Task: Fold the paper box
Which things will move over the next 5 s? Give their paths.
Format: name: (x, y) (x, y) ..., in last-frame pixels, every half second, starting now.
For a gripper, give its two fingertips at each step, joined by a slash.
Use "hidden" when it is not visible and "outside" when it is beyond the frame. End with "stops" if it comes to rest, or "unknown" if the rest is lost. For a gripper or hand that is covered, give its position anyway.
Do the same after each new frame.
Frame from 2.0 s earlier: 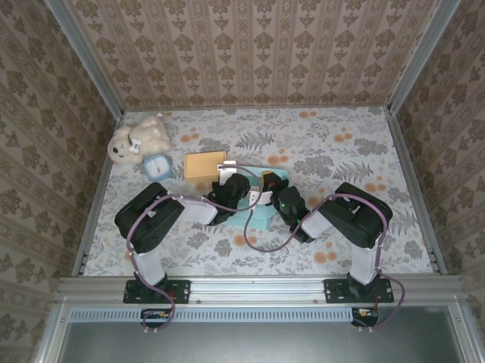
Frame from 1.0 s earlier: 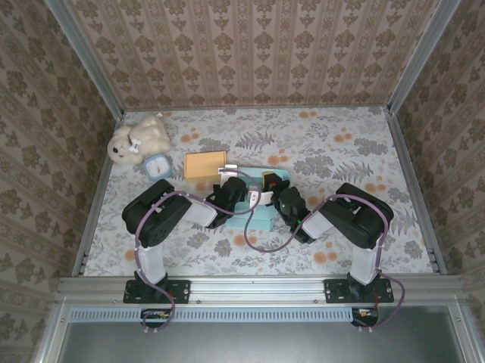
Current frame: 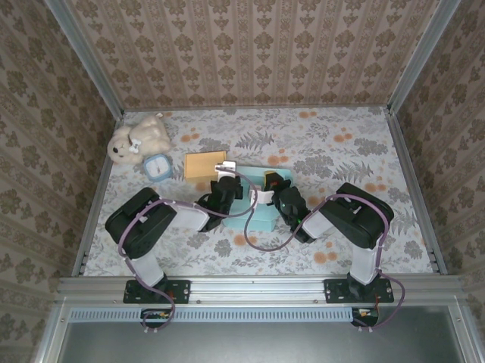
light blue paper box: (256, 195) (256, 195) (257, 197) (250, 198) (245, 199) (242, 201) (242, 201) stops
robot's left gripper: (229, 174)/(234, 174) (232, 174)/(233, 175) (233, 175)/(234, 175) (224, 178)/(226, 178) (217, 179)/(218, 179) (213, 183)/(214, 183) (214, 184)/(215, 184) stops
robot's right gripper: (267, 174)/(267, 173) (267, 174)/(267, 173) (264, 186)/(267, 176) (268, 182)/(276, 169) (278, 170)/(291, 164) (255, 179)/(267, 178) (247, 179)/(260, 178) (248, 176)/(261, 175) (251, 176)/(264, 176) (242, 179)/(254, 179) (241, 181)/(251, 182)

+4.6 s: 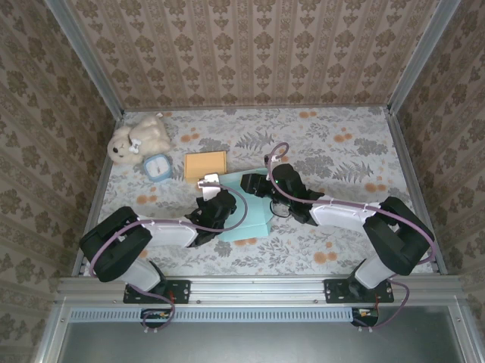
light blue paper box: (243, 203) (245, 203) (246, 204) (246, 204) (247, 204) (244, 206) (241, 207) (239, 207) (236, 207) (232, 201) (237, 195)
robot's left gripper: (214, 186)/(215, 185) (217, 185)/(218, 185) (217, 187)/(218, 187) (217, 188)/(218, 187) (218, 188)/(219, 188) (218, 188)/(219, 188) (218, 188)/(219, 188) (212, 188)/(213, 188) (208, 189)/(209, 189) (201, 184)/(202, 183) (212, 176)/(214, 176)
robot's right gripper: (241, 178)/(252, 179) (244, 183)/(254, 183) (257, 186)/(270, 184) (267, 187)/(280, 186) (263, 188)/(274, 187) (248, 195)/(259, 193) (247, 195)/(258, 193) (255, 194)/(267, 191) (283, 191)/(297, 188) (279, 190)/(294, 187) (280, 179)/(294, 175)

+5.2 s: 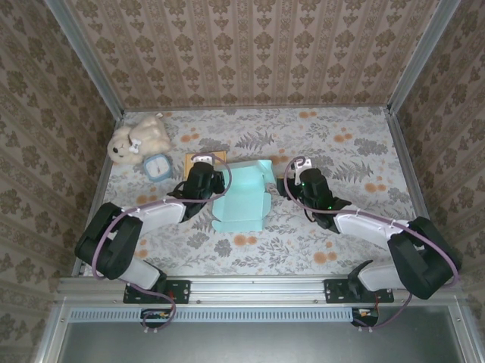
light blue paper box: (241, 194) (240, 194) (241, 194) (246, 200) (249, 201) (254, 199) (257, 197) (249, 197) (245, 197) (247, 199) (250, 198)
robot's left gripper: (217, 174)/(219, 174) (217, 174)/(218, 174) (219, 175)/(220, 175) (224, 177)/(225, 177) (227, 180)/(228, 180) (229, 179)/(230, 179) (229, 179)/(230, 179) (222, 180)/(223, 180) (218, 179)/(220, 179) (222, 180)/(223, 180) (227, 179)/(228, 179)
robot's right gripper: (280, 178)/(294, 175) (270, 185)/(282, 180) (265, 189)/(275, 184) (259, 189)/(270, 183) (263, 189)/(273, 184) (274, 180)/(282, 178) (276, 175)/(286, 174) (267, 189)/(280, 186) (266, 195)/(279, 192) (274, 182)/(288, 179) (267, 170)/(281, 167)

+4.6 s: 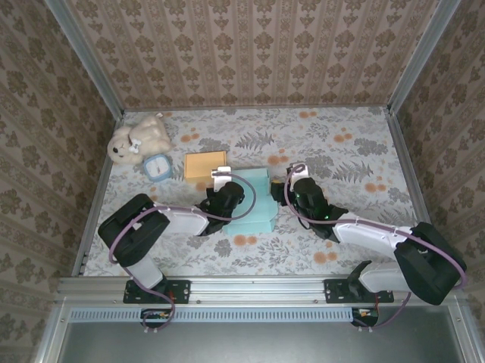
light blue paper box: (248, 199) (251, 198) (252, 197) (252, 197) (250, 203) (248, 205) (245, 207) (242, 208) (248, 199) (258, 194) (258, 194)
robot's left gripper: (223, 180)/(224, 180) (227, 179)/(229, 179) (227, 178)/(229, 178) (228, 178)/(230, 178) (228, 179)/(229, 179) (227, 179)/(228, 179) (235, 171)/(236, 172) (265, 181)/(265, 182) (274, 186)/(273, 187) (276, 182)/(272, 190) (271, 156)/(271, 165)
robot's right gripper: (274, 182)/(288, 179) (269, 171)/(282, 169) (270, 170)/(284, 168) (279, 164)/(294, 162) (286, 166)/(301, 164) (296, 171)/(311, 169) (299, 175)/(314, 172) (316, 180)/(331, 177) (321, 185)/(335, 182) stops

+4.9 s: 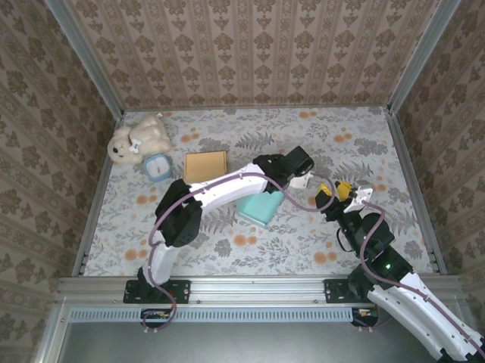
light blue paper box: (258, 194) (258, 194) (258, 194) (260, 193) (268, 193) (270, 191) (270, 191) (264, 192) (262, 193) stops
robot's left gripper: (277, 166)/(275, 175) (238, 147)/(245, 154) (217, 188)/(229, 192) (211, 202)/(223, 205) (241, 210)/(250, 213) (245, 206)/(253, 208) (225, 196)/(234, 196) (197, 200)/(206, 200) (193, 209)/(202, 208) (189, 212)/(199, 211) (188, 214)/(197, 213)
robot's right gripper: (320, 185)/(335, 182) (318, 184)/(333, 182) (291, 183)/(305, 180) (275, 181)/(289, 177) (282, 177)/(295, 177) (283, 174)/(293, 177) (281, 188)/(292, 190) (261, 215)/(273, 213) (253, 213)/(266, 210) (262, 219)/(276, 216) (255, 223)/(269, 221)

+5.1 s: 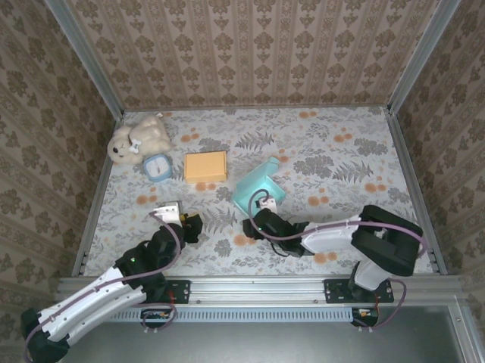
light blue paper box: (259, 191) (254, 186) (254, 186) (254, 186) (254, 186) (254, 186) (253, 186) (253, 187) (252, 187) (248, 189) (247, 189)
robot's left gripper: (187, 215)/(196, 214) (186, 220)/(196, 219) (190, 220)/(200, 219) (196, 199)/(207, 198) (198, 194)/(208, 192) (196, 190)/(206, 189) (194, 188)/(204, 187) (194, 188)/(204, 187) (194, 190)/(204, 188) (191, 188)/(201, 186) (201, 177)/(209, 175)
robot's right gripper: (247, 222)/(261, 219) (229, 217)/(243, 213) (268, 193)/(283, 190) (291, 177)/(306, 176) (293, 163)/(307, 163) (289, 175)/(302, 171) (277, 174)/(286, 169) (273, 173)/(279, 168) (274, 174)/(276, 172) (274, 178)/(274, 178) (272, 178)/(272, 178)

